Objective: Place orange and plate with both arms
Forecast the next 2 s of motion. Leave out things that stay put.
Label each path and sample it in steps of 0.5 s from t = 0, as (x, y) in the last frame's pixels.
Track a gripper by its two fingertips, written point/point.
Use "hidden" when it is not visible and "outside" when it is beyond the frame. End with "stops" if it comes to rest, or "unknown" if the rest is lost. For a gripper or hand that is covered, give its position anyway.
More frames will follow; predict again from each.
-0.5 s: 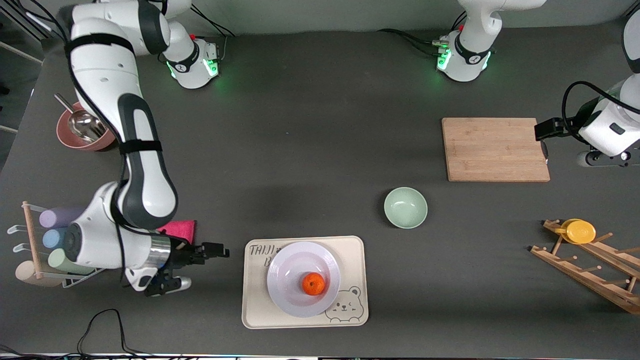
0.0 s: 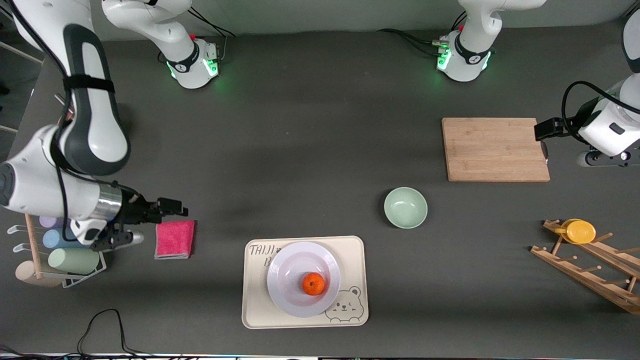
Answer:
robot's left gripper: (538, 137)/(579, 135) (543, 134)/(585, 132) (560, 109)/(604, 106) (567, 109)/(612, 105) (564, 111)/(609, 108)
robot's right gripper: (162, 220)/(186, 213) (138, 185)/(168, 179) (104, 157)/(138, 150) (103, 148)/(138, 141) (101, 152)/(137, 146)

